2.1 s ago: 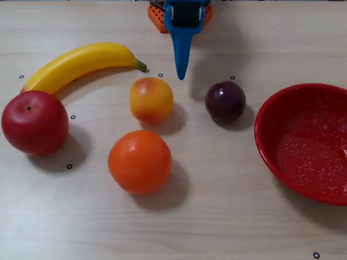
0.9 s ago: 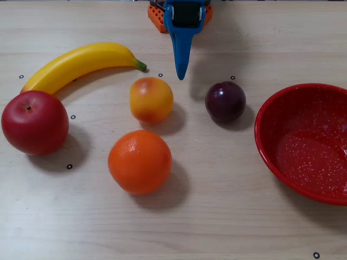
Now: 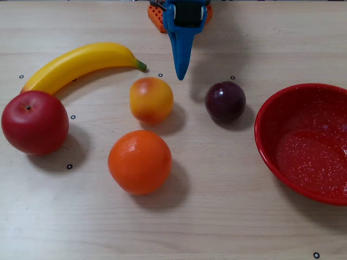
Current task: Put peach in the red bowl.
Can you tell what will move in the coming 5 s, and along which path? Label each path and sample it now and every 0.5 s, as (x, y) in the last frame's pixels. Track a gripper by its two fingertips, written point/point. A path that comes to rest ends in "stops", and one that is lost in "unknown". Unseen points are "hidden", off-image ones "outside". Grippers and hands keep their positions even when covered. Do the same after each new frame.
blue robot gripper: (180, 77)/(181, 80) (178, 79)/(179, 81) (175, 63)/(177, 64) (160, 37)/(162, 38) (141, 28)/(149, 41) (133, 27)/(155, 57) (130, 40)/(163, 72) (127, 59)/(167, 88) (126, 75)/(172, 101) (128, 85)/(177, 109) (128, 92)/(181, 115)

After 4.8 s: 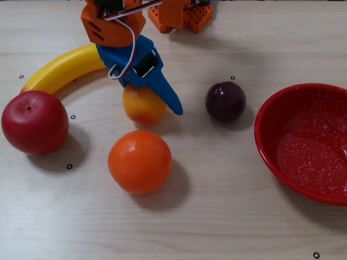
yellow peach: (145, 101) (144, 103) (142, 103) (145, 103) (145, 103) (145, 103) (146, 102) (146, 101) (146, 97) (145, 94) (146, 92)
blue robot gripper: (128, 92)/(181, 114) (128, 93)/(181, 116) (127, 95)/(181, 118) (126, 97)/(179, 122) (125, 98)/(177, 124) (124, 100)/(174, 126) (124, 102)/(171, 127) (124, 103)/(168, 127) (123, 102)/(166, 125) (124, 98)/(169, 121) (125, 97)/(169, 119)

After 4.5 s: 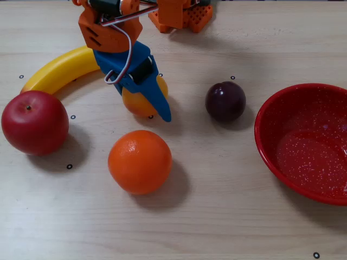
yellow peach: (145, 94) (146, 92) (147, 89) (149, 87) (152, 86) (149, 86) (146, 84) (144, 82) (144, 80) stops
blue robot gripper: (124, 98)/(169, 121) (125, 97)/(169, 119) (126, 97)/(169, 118) (127, 96)/(173, 114) (125, 87)/(177, 94) (128, 84)/(181, 88) (127, 89)/(173, 96) (125, 95)/(166, 104) (127, 86)/(167, 100) (129, 73)/(169, 93) (131, 61)/(171, 86)

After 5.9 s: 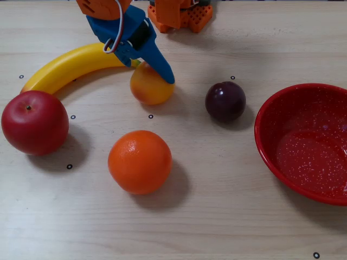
yellow peach: (152, 83) (141, 80) (140, 79) (141, 79) (142, 80) (141, 79) (140, 76) (136, 74) (139, 60) (164, 38) (252, 41)
blue robot gripper: (129, 66)/(172, 83) (120, 72)/(166, 89) (119, 78)/(165, 96) (119, 78)/(165, 96) (120, 79)/(164, 96) (119, 79)/(164, 96) (118, 76)/(162, 94) (113, 70)/(156, 96) (115, 50)/(156, 87) (138, 24)/(180, 66) (219, 37)/(280, 64)

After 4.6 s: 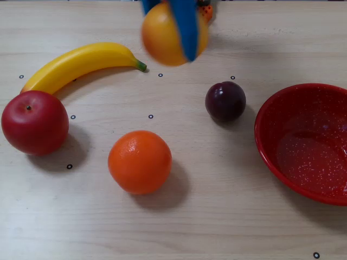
yellow peach: (175, 34) (271, 42) (329, 84) (345, 131) (316, 147) (323, 143) (332, 141) (338, 140) stops
blue robot gripper: (147, 19)/(191, 61) (237, 41)/(303, 65) (296, 85)/(346, 106) (316, 132)/(346, 157) (291, 145)/(346, 170) (290, 141)/(346, 154) (294, 127)/(346, 139) (283, 100)/(346, 108) (237, 29)/(260, 41) outside outside

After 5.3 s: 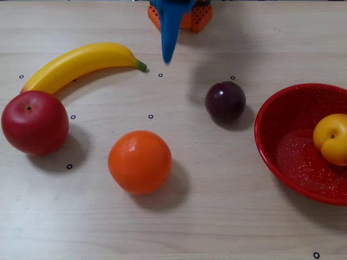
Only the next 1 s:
blue robot gripper: (166, 60)/(168, 63) (173, 78)/(174, 80) (176, 77)/(177, 80)

